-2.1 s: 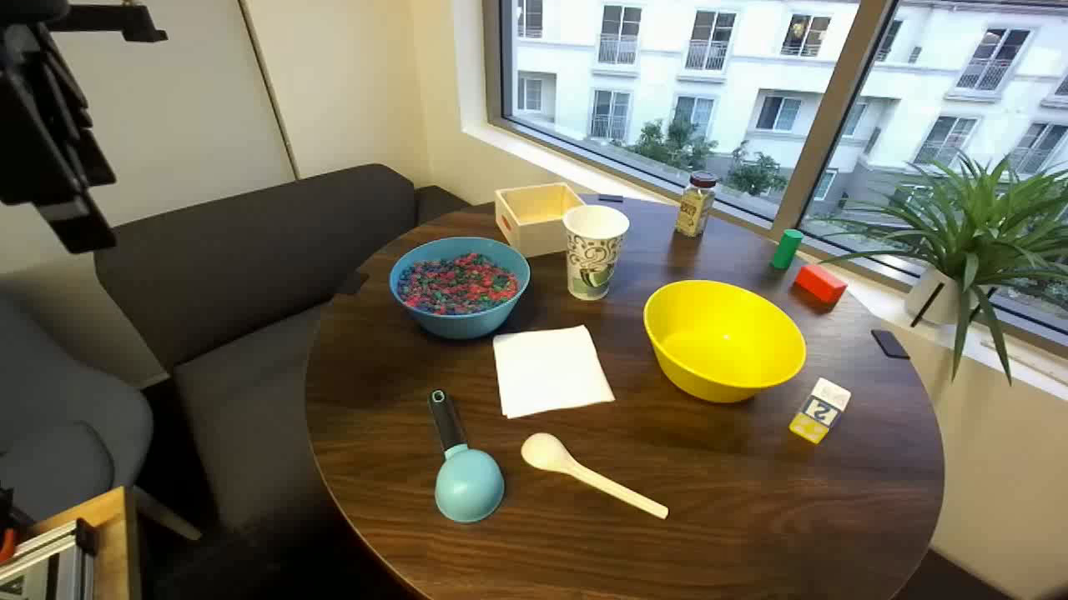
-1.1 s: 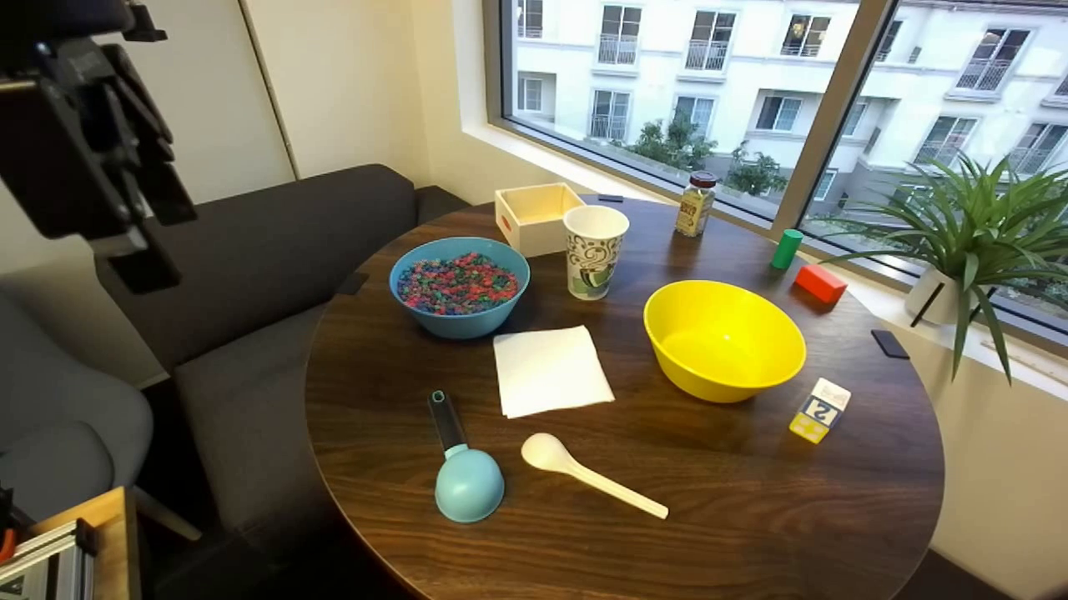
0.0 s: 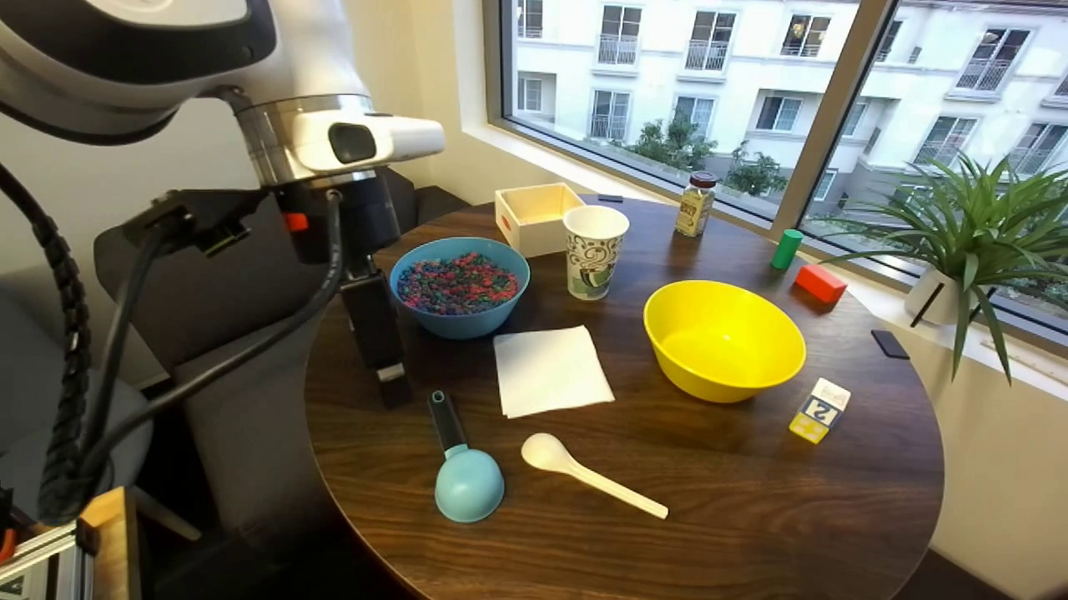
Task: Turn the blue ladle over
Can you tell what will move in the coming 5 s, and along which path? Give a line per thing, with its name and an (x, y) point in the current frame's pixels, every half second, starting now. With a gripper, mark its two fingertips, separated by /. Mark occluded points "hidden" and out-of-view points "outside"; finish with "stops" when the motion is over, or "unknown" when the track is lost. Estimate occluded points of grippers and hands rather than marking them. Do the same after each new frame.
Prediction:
gripper: (405, 402)/(392, 364) (435, 408)/(419, 367) (439, 426)/(423, 383) (441, 435)/(424, 396) (452, 434)/(433, 399) (457, 430)/(436, 399) (459, 438)/(437, 408) (461, 444)/(440, 414) (464, 441)/(452, 425) (474, 423)/(469, 417) (486, 413)/(481, 408)

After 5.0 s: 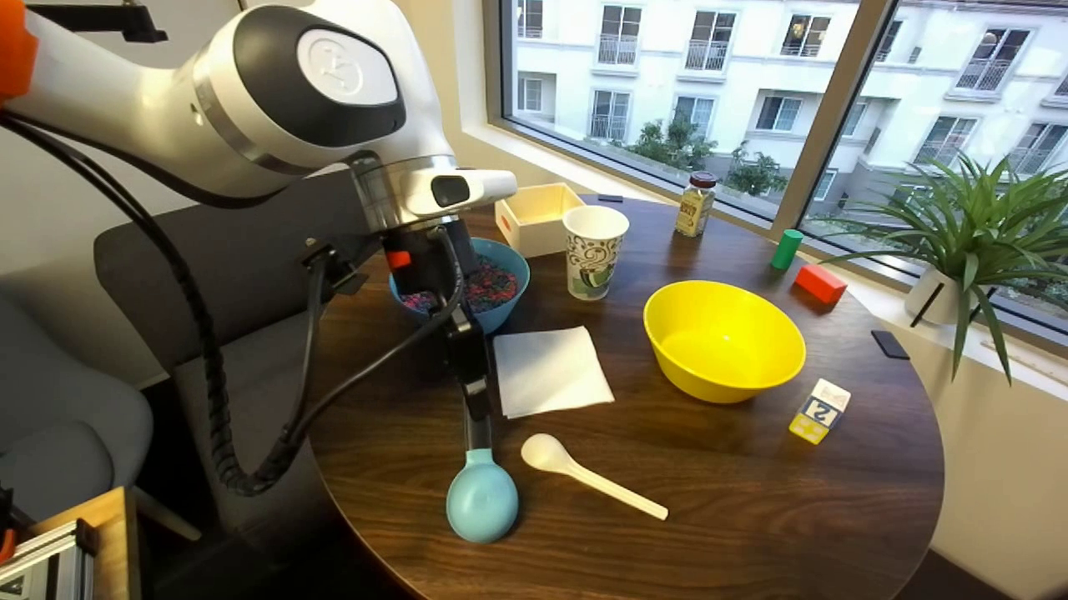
blue ladle: (481, 470) (471, 461) (453, 442) (437, 407) (434, 390) (433, 398) (425, 395) stops
gripper: (486, 413)/(481, 408) (479, 405)/(476, 401) (466, 391)/(463, 387) (448, 354)/(445, 347) (448, 348)/(445, 338) (447, 363)/(444, 353) (437, 362)/(434, 350) (437, 361)/(433, 350) (431, 369)/(427, 358) stops

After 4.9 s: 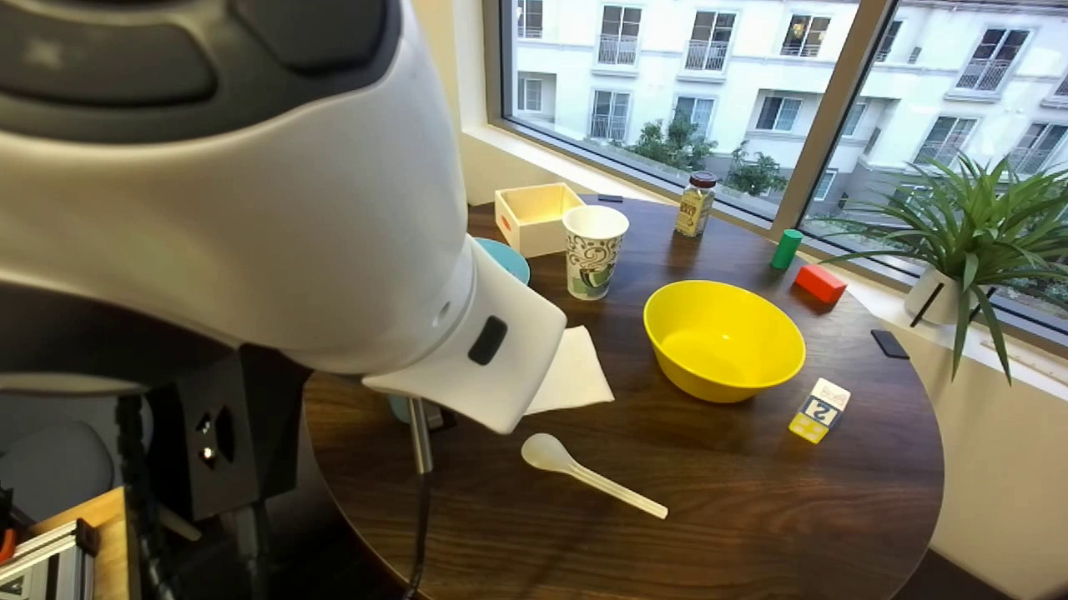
blue ladle: (422, 402) (422, 402) hidden hidden hidden (479, 453) stops
gripper: (433, 373)/(430, 361) (433, 374)/(430, 362) (437, 407)/(427, 365) (445, 425)/(430, 375) (448, 443)/(429, 376) (455, 469)/(431, 380) (462, 478)/(439, 382) (457, 451)/(440, 358) (411, 430)/(421, 336) (363, 413)/(394, 321) (354, 401)/(388, 312)

